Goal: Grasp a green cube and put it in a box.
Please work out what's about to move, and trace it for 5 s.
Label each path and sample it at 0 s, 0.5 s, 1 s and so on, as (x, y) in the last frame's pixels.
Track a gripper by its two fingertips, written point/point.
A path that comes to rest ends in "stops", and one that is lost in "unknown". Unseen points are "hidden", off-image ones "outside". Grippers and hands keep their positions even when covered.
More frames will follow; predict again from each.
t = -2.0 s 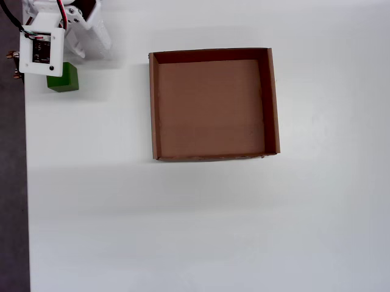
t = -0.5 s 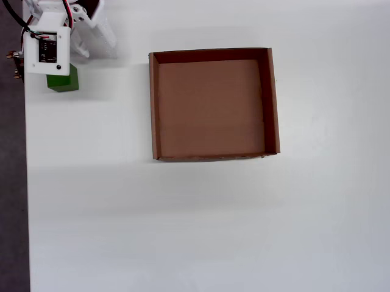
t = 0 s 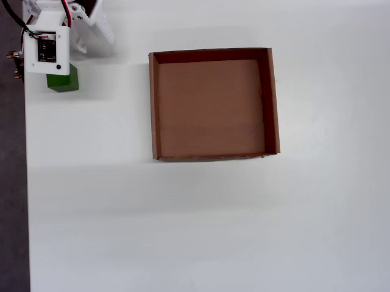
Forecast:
green cube: (62, 77) (62, 77) (62, 77) (62, 77) (62, 77) (62, 77) (62, 77) (62, 77) (61, 77) (59, 80) (63, 88)
white robot gripper: (85, 52)/(113, 43) (55, 33)/(97, 33) (34, 50)/(76, 43) (39, 61)/(79, 54) (44, 73)/(82, 66) (48, 77)/(85, 71) (48, 78)/(84, 72) (48, 79)/(82, 74) (48, 79)/(78, 75) (46, 81)/(76, 77) (50, 89)/(80, 83)

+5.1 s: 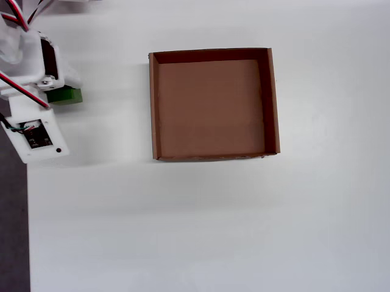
green cube: (64, 89) (95, 98) (130, 97) (177, 96) (202, 94) (212, 94) stops
white robot gripper: (51, 91)/(80, 84) (82, 101)/(111, 89) (117, 103)/(145, 89) (164, 102)/(192, 88) (190, 101)/(216, 87) (200, 101)/(226, 86) (195, 101)/(227, 86) (170, 104)/(209, 92) (116, 108)/(158, 107) (83, 88)/(120, 90) (66, 70)/(97, 72)

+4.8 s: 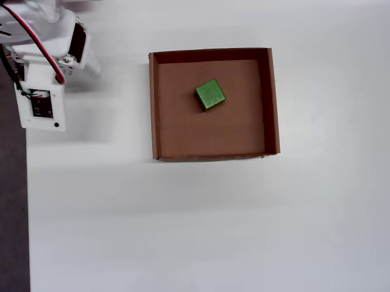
white robot gripper: (66, 73)/(98, 75) (67, 66)/(96, 67) (68, 59)/(95, 59) (70, 55)/(97, 55) (72, 56)/(100, 56) stops

